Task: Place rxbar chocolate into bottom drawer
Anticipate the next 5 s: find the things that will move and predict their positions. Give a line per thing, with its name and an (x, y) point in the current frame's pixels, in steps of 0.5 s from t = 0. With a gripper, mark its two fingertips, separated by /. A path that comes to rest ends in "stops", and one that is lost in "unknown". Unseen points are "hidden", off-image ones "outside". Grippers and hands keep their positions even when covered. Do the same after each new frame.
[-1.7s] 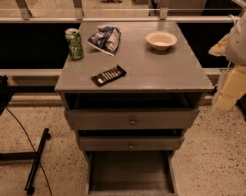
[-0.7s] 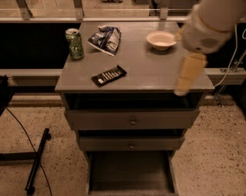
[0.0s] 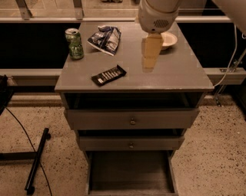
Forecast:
black rxbar chocolate bar: (109, 75) (109, 75) (109, 75) (109, 75) (109, 75) (109, 76) (110, 77) (110, 78) (115, 73) (126, 66) (146, 71)
robot gripper with yellow fingers: (147, 72)/(135, 21) (148, 70)/(131, 24) (148, 71)/(124, 33) (146, 74)/(115, 45) (137, 80)/(108, 57) (127, 83)/(104, 65) (121, 82)/(105, 69) (115, 81)/(105, 71) (120, 76)/(112, 66) (130, 70)/(123, 58) (149, 77)/(144, 62)

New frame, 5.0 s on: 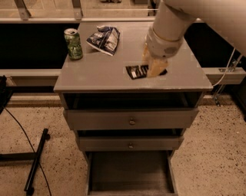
black rxbar chocolate bar: (146, 71) (163, 95) (170, 107) (167, 116) (164, 127) (163, 140) (166, 155) (163, 167) (156, 169) (154, 169) (155, 167)
robot gripper with yellow fingers: (149, 77)/(144, 62) (165, 102)/(160, 88) (171, 114)/(165, 100) (168, 124)/(164, 110) (162, 134)/(160, 121) (158, 147)/(158, 134) (161, 161)/(162, 150) (158, 173)/(160, 162) (152, 174)/(153, 164) (150, 174)/(151, 163) (149, 171)/(151, 162)

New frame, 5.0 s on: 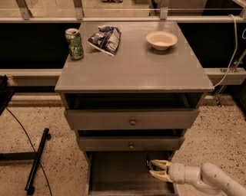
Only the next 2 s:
black rxbar chocolate bar: (155, 167) (148, 165) (144, 166) (139, 171) (133, 180)
robot gripper with yellow fingers: (149, 171)/(151, 162) (144, 170)/(146, 160) (140, 171)/(142, 162) (138, 175)/(140, 163) (137, 184)/(141, 160)

